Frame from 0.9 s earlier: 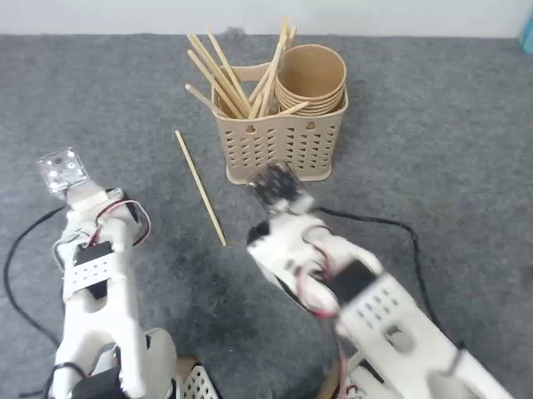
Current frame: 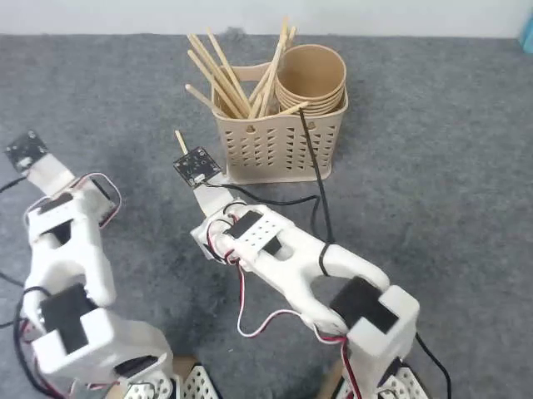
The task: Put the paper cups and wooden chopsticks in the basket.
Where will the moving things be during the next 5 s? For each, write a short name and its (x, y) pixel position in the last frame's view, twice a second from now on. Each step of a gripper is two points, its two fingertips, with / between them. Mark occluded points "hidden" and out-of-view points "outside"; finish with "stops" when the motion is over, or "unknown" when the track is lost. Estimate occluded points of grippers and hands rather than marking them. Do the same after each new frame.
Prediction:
wooden chopstick: (201, 188) (236, 219) (272, 250) (301, 273) (306, 267) (306, 267) (306, 270) (309, 277) (280, 228) (249, 156) (241, 45)
left gripper: (82, 216)/(87, 212) (81, 216)/(87, 212) (80, 216)/(86, 212) (80, 216)/(86, 212) (80, 216)/(86, 212) (80, 216)/(86, 212) (80, 216)/(86, 212) (80, 216)/(86, 212) (87, 214)/(92, 210) (111, 212)/(117, 209) (129, 209)/(136, 207)
right gripper: (213, 240)/(232, 229) (249, 259)/(264, 251) (285, 278)/(295, 272) (316, 293)/(324, 286) (320, 289)/(336, 275) (296, 278)/(314, 264) (293, 268)/(305, 259) (289, 262)/(296, 256) (272, 223)/(279, 217) (243, 154)/(254, 149) (233, 36)/(245, 32)

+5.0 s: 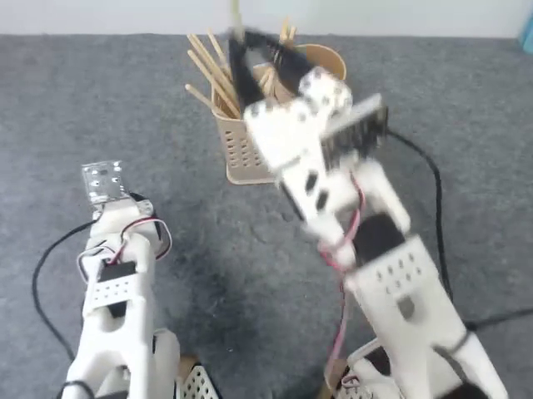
wooden chopstick: (241, 45) (259, 30) (266, 70) stops
left gripper: (129, 209)/(136, 207) (146, 209)/(152, 208) (146, 209)/(152, 208) (151, 209)/(157, 209) (156, 210)/(162, 210) (161, 211)/(167, 211) (162, 226)/(169, 226) (163, 241)/(170, 242) (164, 250)/(171, 251) stops
right gripper: (233, 36)/(245, 32) (259, 0)/(269, 0) (260, 3)/(286, 0) (304, 73)/(330, 72) (348, 144)/(374, 144) (391, 214)/(418, 215) (395, 235)/(418, 236) (398, 255)/(417, 256) (401, 268)/(417, 268) stops

